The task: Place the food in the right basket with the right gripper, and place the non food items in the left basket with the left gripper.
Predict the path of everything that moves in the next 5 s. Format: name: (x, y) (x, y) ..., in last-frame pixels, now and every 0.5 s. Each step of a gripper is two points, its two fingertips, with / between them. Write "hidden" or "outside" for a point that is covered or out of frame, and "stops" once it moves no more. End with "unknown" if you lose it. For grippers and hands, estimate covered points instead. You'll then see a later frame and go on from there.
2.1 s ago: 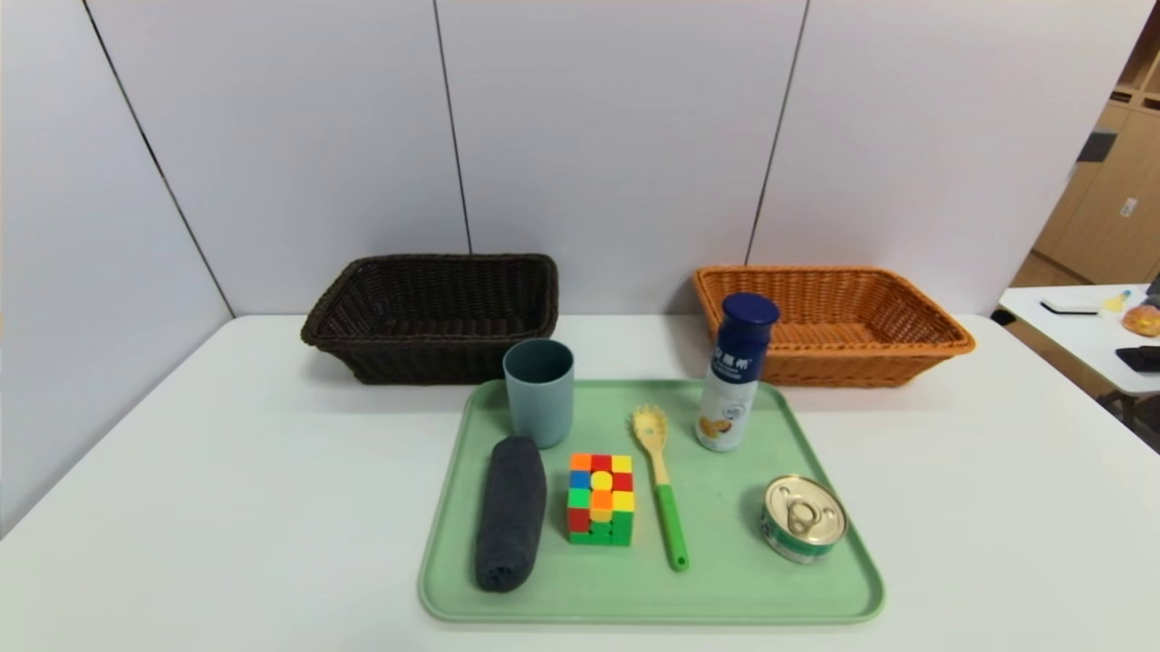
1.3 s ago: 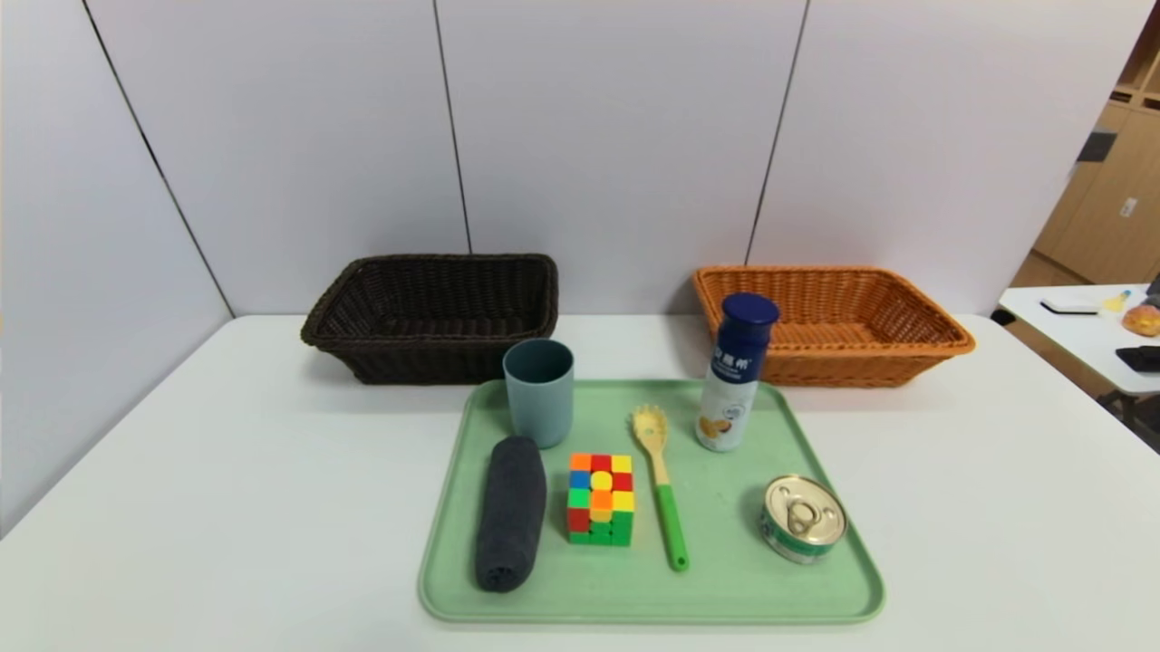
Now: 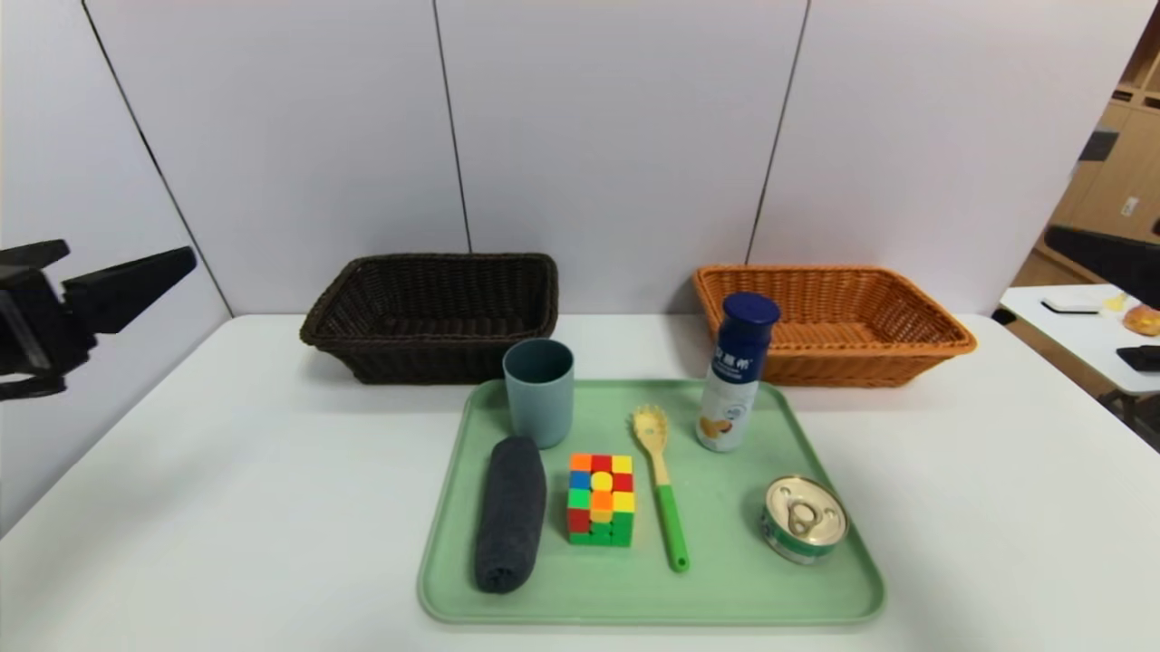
green tin can: (801, 520) (801, 520) (801, 520) (801, 520) (801, 520) (801, 520) (801, 520) (801, 520) (782, 504) (770, 494) (770, 494)
robot's left gripper: (61, 260)/(179, 264) (162, 270)/(263, 278) (173, 274)/(272, 284) (174, 279)/(272, 288) (175, 287)/(273, 296) (179, 300)/(276, 309) (180, 304)/(276, 313) (175, 302)/(273, 311) (173, 307)/(271, 316) (170, 309)/(269, 319) (162, 310)/(262, 320)
robot's right gripper: (1059, 244)/outside (927, 248)/(1013, 249) (861, 344)/(942, 344) (829, 467)/(900, 431) (790, 511)/(856, 467) (774, 515)/(840, 473) (772, 530)/(837, 488) (773, 545)/(837, 500) (791, 541)/(826, 514) (812, 535)/(814, 533) (834, 547)/(846, 535)

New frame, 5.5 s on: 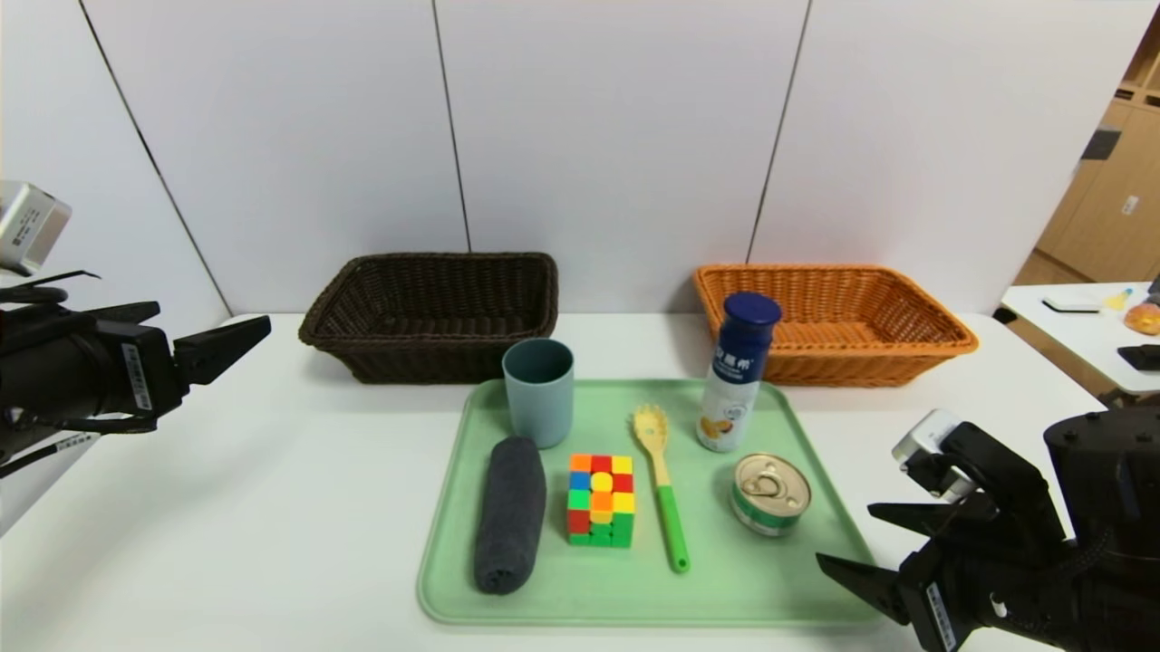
green tin can: (770, 494) (770, 494) (770, 494) (770, 494) (772, 492) (775, 491) (804, 440) (850, 330) (906, 204) (907, 233) (896, 277)
robot's left gripper: (158, 317)/(259, 328) (156, 322)/(258, 333) (156, 323)/(257, 334) (157, 328)/(258, 339) (157, 333)/(258, 344) (157, 338)/(258, 348) (156, 341)/(257, 351) (127, 349)/(233, 356) (128, 317)/(232, 325) (139, 318)/(240, 326) (139, 319)/(241, 328)
robot's right gripper: (831, 562)/(878, 515) (786, 562)/(841, 503) (762, 560)/(821, 502) (738, 536)/(798, 485) (747, 526)/(784, 496) (751, 528)/(786, 499) (771, 470)/(810, 439) (808, 346)/(854, 324) (861, 212)/(911, 199) (893, 272)/(939, 265) (875, 287)/(917, 282)

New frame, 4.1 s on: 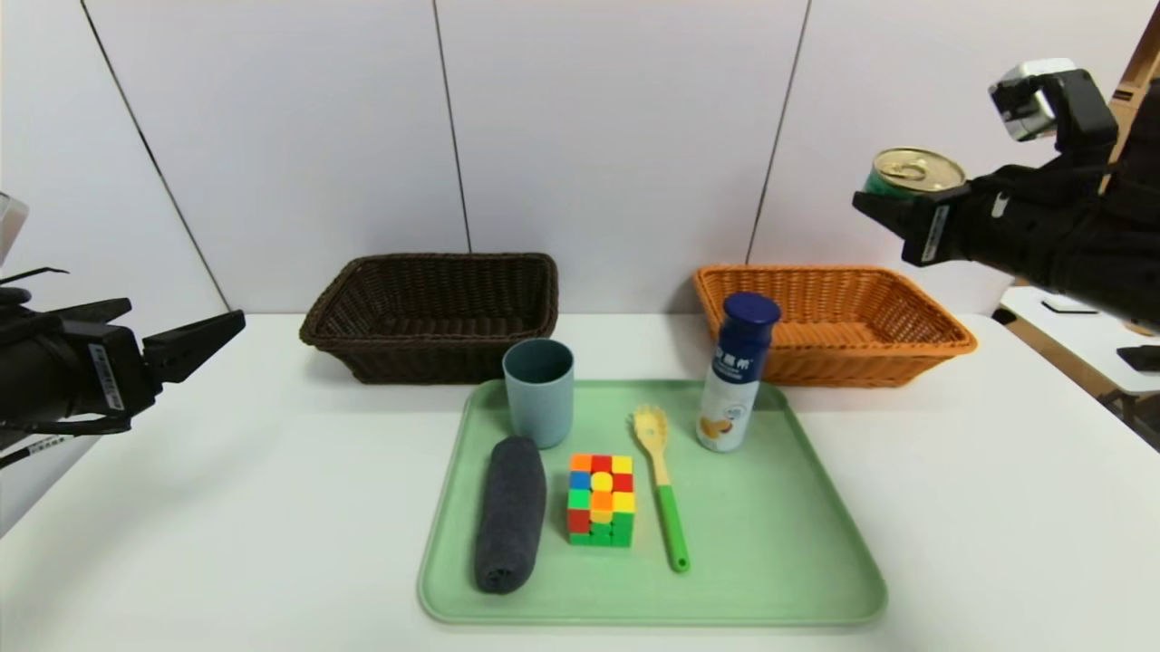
green tin can: (913, 187) (906, 240) (893, 280) (874, 302) (870, 322) (870, 339) (870, 339) (870, 339) (870, 339) (870, 339) hidden
robot's right gripper: (869, 204)/(919, 193) (893, 276)/(938, 270) (872, 289)/(913, 285) (856, 314)/(895, 309) (851, 319)/(891, 315) (844, 311)/(902, 304) (862, 265)/(936, 257) (868, 332)/(947, 316) (828, 397)/(893, 359) (771, 401)/(830, 360) (727, 386)/(784, 347)

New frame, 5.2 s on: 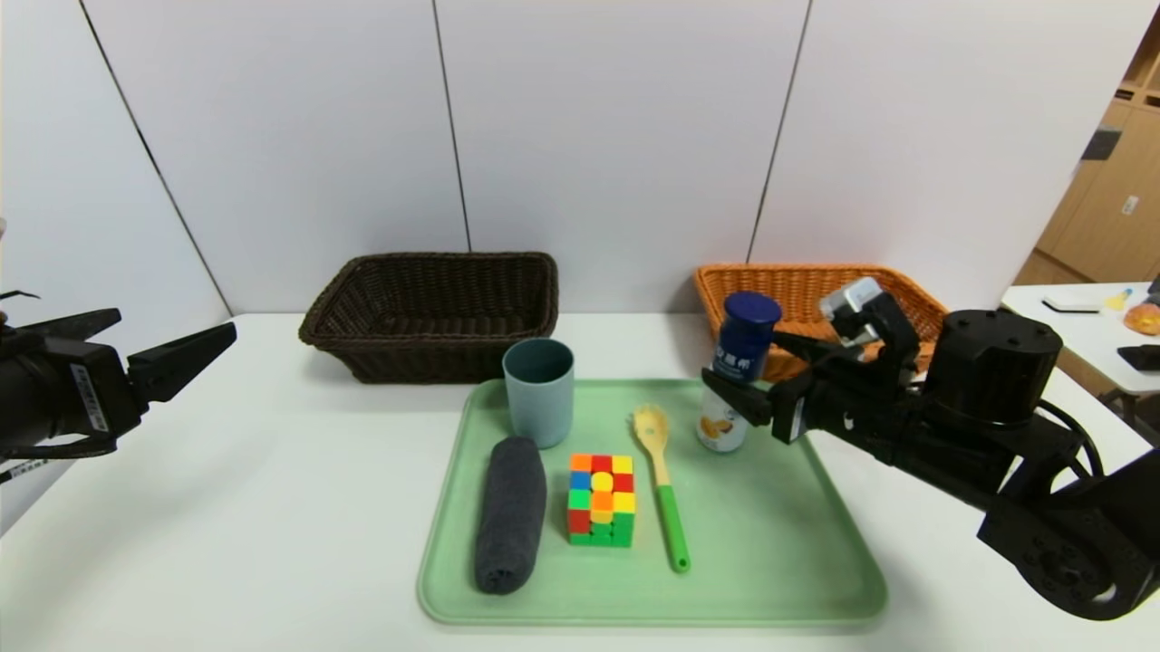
blue and white bottle: (736, 371) (737, 370) (738, 370) (744, 360) (754, 348) (816, 239) (891, 199) (849, 241) (820, 272) (821, 284) (822, 283)
robot's right gripper: (717, 377)/(775, 340) (698, 377)/(755, 341) (713, 365)/(740, 348) (717, 362)/(742, 346) (733, 332)/(758, 318) (803, 200)/(832, 195) (870, 174)/(902, 171) (829, 224)/(857, 221) (803, 253)/(829, 250) (794, 257)/(838, 252) (804, 264)/(863, 258)

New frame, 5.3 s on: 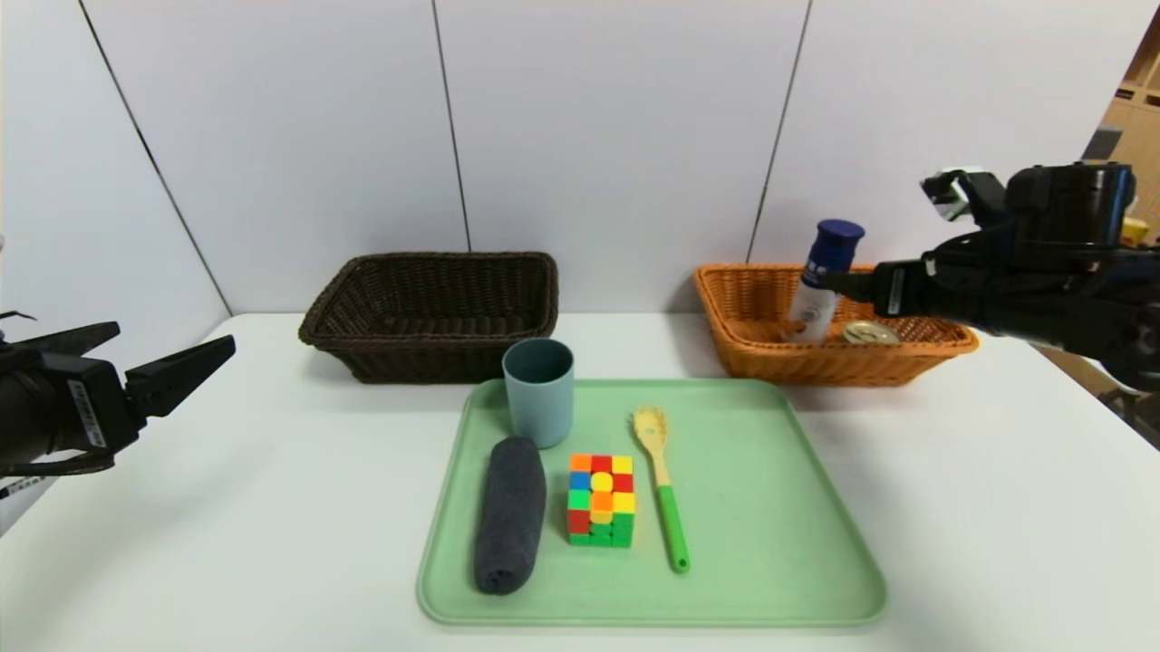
wooden spork with green handle: (662, 482) (662, 482) (662, 482) (662, 482) (662, 482) (662, 482) (662, 482) (662, 482) (690, 479) (698, 467) (689, 424)
robot's left gripper: (118, 339)/(223, 349) (118, 342)/(223, 352) (116, 345)/(222, 354) (115, 345)/(221, 354) (114, 345)/(220, 355) (109, 348)/(216, 358) (104, 351)/(212, 362) (101, 351)/(209, 361) (96, 357)/(206, 367) stops
robot's right gripper: (835, 279)/(903, 271) (844, 311)/(924, 295) (766, 377)/(847, 356) (684, 423)/(760, 392) (664, 461)/(737, 423) (661, 477)/(733, 435) (657, 485)/(729, 443) (658, 490)/(731, 449) (681, 482)/(710, 465) (694, 476)/(700, 472) (704, 444)/(710, 441)

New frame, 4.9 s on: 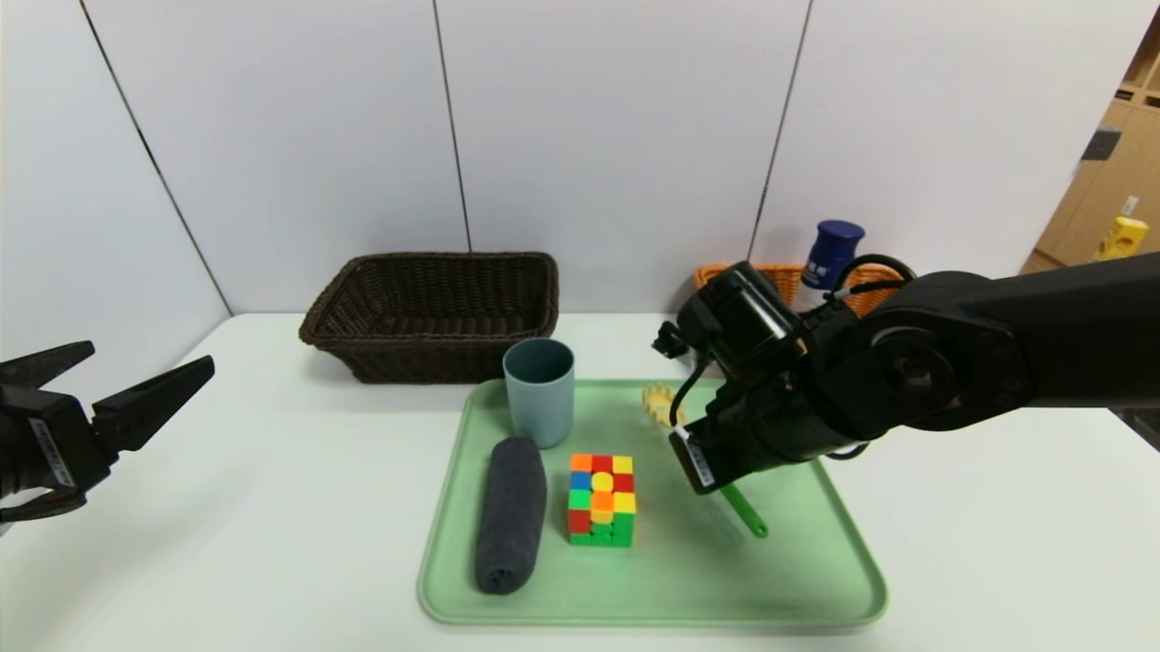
wooden spork with green handle: (701, 458) (656, 329) (604, 237) (541, 201) (508, 211) (500, 261) (444, 342) stops
robot's left gripper: (91, 359)/(202, 370) (89, 359)/(199, 369) (89, 358)/(199, 368) (100, 364)/(207, 378) (102, 369)/(208, 383) (103, 371)/(209, 384) (103, 370)/(209, 383) (101, 367)/(207, 380) (117, 329)/(220, 341) (242, 277)/(336, 285) (381, 349)/(472, 368)
robot's right gripper: (701, 457)/(707, 454) (694, 372)/(700, 369) (595, 204)/(602, 202) (524, 177)/(531, 175) (509, 224)/(515, 222) (502, 255)/(521, 248) (486, 235)/(541, 218) (580, 179)/(654, 157) (846, 200)/(944, 176) (999, 257)/(1118, 245) (999, 289)/(1119, 276)

